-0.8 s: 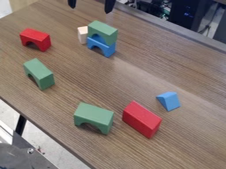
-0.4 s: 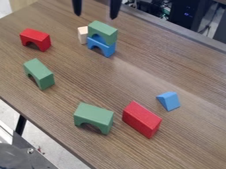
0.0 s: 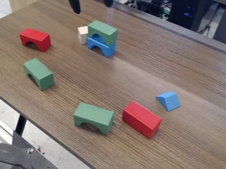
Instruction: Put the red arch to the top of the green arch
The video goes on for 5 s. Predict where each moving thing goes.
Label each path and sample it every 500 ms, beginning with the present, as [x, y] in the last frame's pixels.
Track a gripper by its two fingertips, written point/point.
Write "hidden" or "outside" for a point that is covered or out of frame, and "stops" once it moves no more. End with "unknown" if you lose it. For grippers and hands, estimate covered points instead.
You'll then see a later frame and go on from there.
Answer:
red arch block: [35, 40] [35, 40] [35, 40] [35, 40] [35, 40] [35, 40] [35, 40] [36, 40] [40, 41] [71, 7] [93, 1]
black robot gripper: [78, 13]/[109, 7] [60, 15]/[84, 5] [49, 29]/[69, 20] [41, 35]/[57, 23] [36, 37]/[50, 24] [32, 39]/[46, 27] [28, 40]/[41, 31] [26, 42]/[39, 33] [33, 42]/[43, 34] outside outside

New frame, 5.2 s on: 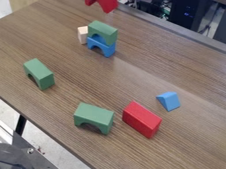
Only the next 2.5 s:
red arch block: [101, 1] [102, 3] [100, 11] [101, 17] [102, 19] [104, 21]
black robot gripper: outside [95, 4]/[105, 0] [93, 12]/[104, 4] [94, 18]/[105, 10] [96, 21]/[107, 12] [98, 22]/[109, 14]

